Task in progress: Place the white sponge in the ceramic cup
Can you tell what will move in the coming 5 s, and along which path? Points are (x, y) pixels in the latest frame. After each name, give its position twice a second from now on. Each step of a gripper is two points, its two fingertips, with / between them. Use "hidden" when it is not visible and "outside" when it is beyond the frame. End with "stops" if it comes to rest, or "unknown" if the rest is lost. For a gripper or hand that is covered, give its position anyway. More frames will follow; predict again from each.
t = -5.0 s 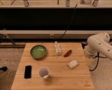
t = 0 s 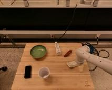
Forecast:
white sponge: (72, 64) (72, 65) (72, 65) (71, 66) (71, 66) (71, 66) (71, 67) (70, 67) (70, 68) stops
robot's right gripper: (80, 72)/(74, 62) (80, 72)/(74, 62) (80, 73)/(74, 63) (80, 73)/(74, 63) (80, 74)/(74, 64) (80, 75)/(74, 64) (80, 75)/(74, 65) (80, 76)/(74, 65) (80, 76)/(73, 66) (78, 75)/(72, 64) (76, 75)/(70, 64)

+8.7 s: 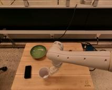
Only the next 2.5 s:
white sponge: (53, 70) (50, 72) (48, 73) (46, 72) (43, 73) (40, 73)
white ceramic cup: (44, 73) (44, 73) (42, 74) (41, 74) stops
robot's right gripper: (57, 69)/(57, 68) (54, 71)/(54, 70) (52, 71)/(51, 71) (48, 70)/(47, 69) (46, 70)/(45, 70) (48, 73)/(39, 70)

